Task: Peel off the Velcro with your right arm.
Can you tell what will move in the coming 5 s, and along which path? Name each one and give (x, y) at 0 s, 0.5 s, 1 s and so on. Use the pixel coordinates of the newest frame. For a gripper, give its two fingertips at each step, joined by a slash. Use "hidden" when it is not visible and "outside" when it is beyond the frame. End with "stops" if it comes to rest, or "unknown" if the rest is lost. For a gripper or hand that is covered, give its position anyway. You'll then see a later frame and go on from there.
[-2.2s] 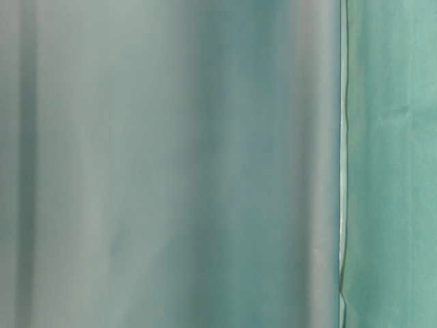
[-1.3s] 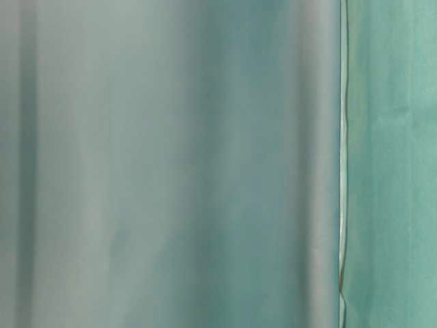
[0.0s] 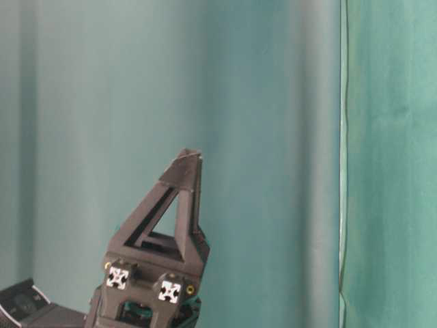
black Velcro strap bundle: hidden hidden hidden hidden hidden hidden hidden (408, 122) (295, 135) (210, 148) (178, 157)
left gripper: (193, 152)/(189, 150) (248, 163)/(242, 160) (314, 168)/(306, 164) (393, 154)/(388, 152) (436, 150)/(436, 151) (436, 154)/(436, 154) (433, 145)/(431, 145) (422, 133)/(416, 130) (306, 145)/(302, 142) (219, 154)/(218, 153) (180, 159)/(187, 160)

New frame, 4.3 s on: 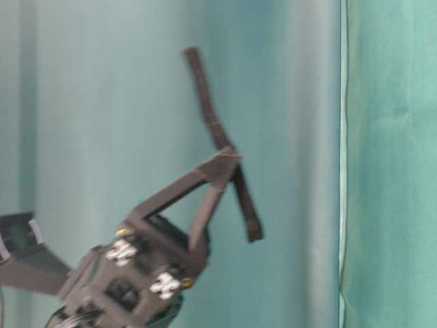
black Velcro strap bundle: (223, 144) (190, 153) (158, 162) (152, 169) (153, 175) (155, 181) (158, 184) (156, 184) (156, 183) (157, 182) (160, 183)
left gripper: (234, 152)/(231, 150) (195, 157)/(199, 157) (156, 162)/(168, 165) (149, 168)/(162, 171) (150, 173)/(163, 176) (153, 178)/(166, 182) (156, 180)/(168, 184) (154, 180)/(167, 184) (154, 179)/(167, 183) (155, 180)/(168, 184) (159, 182)/(171, 186)
right gripper: outside outside (83, 40)/(122, 26) (93, 60)/(133, 47) (105, 84)/(147, 74) (112, 102)/(155, 94) (115, 113)/(159, 103) (113, 113)/(159, 104) (127, 112)/(163, 106) (121, 113)/(147, 108) (119, 113)/(142, 110)

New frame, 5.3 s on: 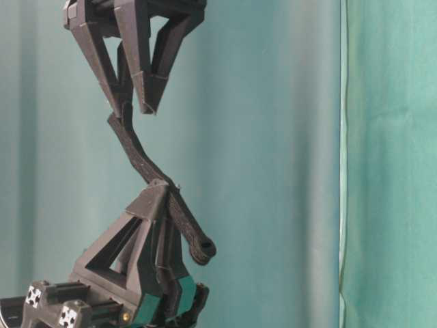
black Velcro strap bundle: (161, 184) (162, 184) (163, 185) (162, 184) (161, 185) (164, 185) (167, 186) (171, 187) (176, 187) (176, 187) (172, 184)
right gripper: (123, 116)/(148, 113) (122, 114)/(138, 113) (122, 113)/(128, 113) (144, 125)/(152, 126) (149, 151)/(157, 152) (175, 167)/(183, 167) (201, 183)/(209, 182) (230, 190)/(239, 188) (260, 184)/(270, 181) (260, 184)/(270, 181) (239, 162)/(279, 144)

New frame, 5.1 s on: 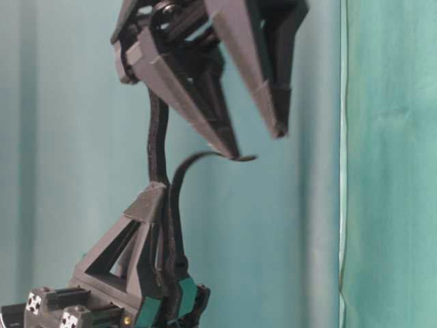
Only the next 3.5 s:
black Velcro strap bundle: (171, 184) (156, 210) (167, 224) (177, 229) (222, 243) (270, 252) (325, 255) (373, 258)
left gripper: (158, 184)/(169, 189) (150, 217)/(163, 221) (162, 232)/(171, 235) (175, 238)/(183, 241) (221, 253)/(225, 254) (270, 260)/(272, 261) (326, 262)/(324, 263) (376, 264)/(371, 263)
right gripper: (234, 156)/(281, 135) (216, 109)/(268, 81) (198, 82)/(240, 56) (190, 83)/(210, 67) (204, 75)/(216, 65) (221, 66)/(235, 54) (238, 56)/(255, 42) (240, 52)/(257, 38)

